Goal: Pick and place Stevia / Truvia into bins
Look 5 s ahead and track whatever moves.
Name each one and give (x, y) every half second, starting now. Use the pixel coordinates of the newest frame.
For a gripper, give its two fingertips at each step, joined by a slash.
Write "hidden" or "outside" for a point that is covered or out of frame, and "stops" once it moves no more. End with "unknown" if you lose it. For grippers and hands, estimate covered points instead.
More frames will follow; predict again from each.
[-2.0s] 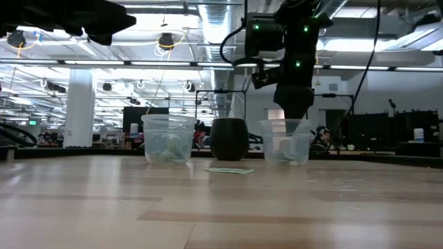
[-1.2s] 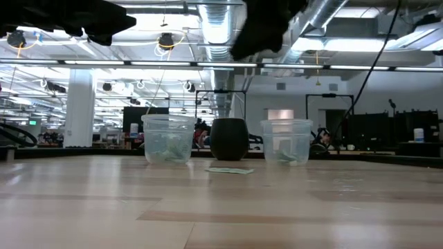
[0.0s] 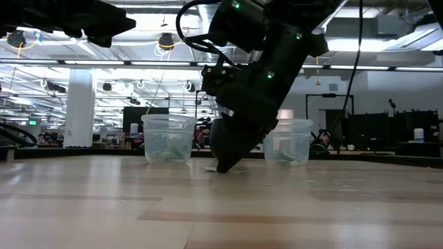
green sweetener packet: (227, 170) (236, 89) (256, 77) (277, 81) (284, 102) (286, 126) (290, 154) stops
robot's left gripper: (135, 20)/(127, 12) (135, 20)/(127, 12) (135, 21)/(127, 12) (138, 31)/(134, 23) (138, 32)/(134, 24) (138, 33)/(134, 25) (138, 35)/(135, 27) (125, 29)/(120, 19) (121, 49)/(115, 39) (120, 56)/(114, 47) (117, 53)/(106, 44)
robot's right gripper: (231, 183)/(233, 179) (230, 108)/(230, 109) (277, 45)/(277, 45) (281, 77)/(281, 77) (289, 101)/(288, 101) (289, 121)/(288, 121) (287, 115)/(287, 116) (289, 17)/(286, 24) (346, 30)/(339, 38) (372, 52)/(359, 60) (362, 61)/(352, 70)

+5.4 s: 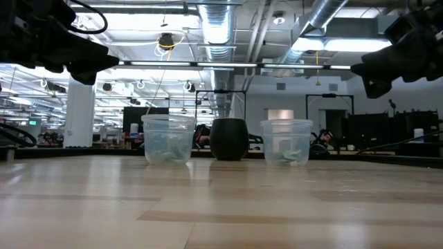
robot's left gripper: (117, 60)/(108, 51) (116, 70)/(106, 63) (107, 100)/(97, 95) (112, 83)/(102, 74) (97, 30)/(80, 15) (85, 36)/(63, 20) stops

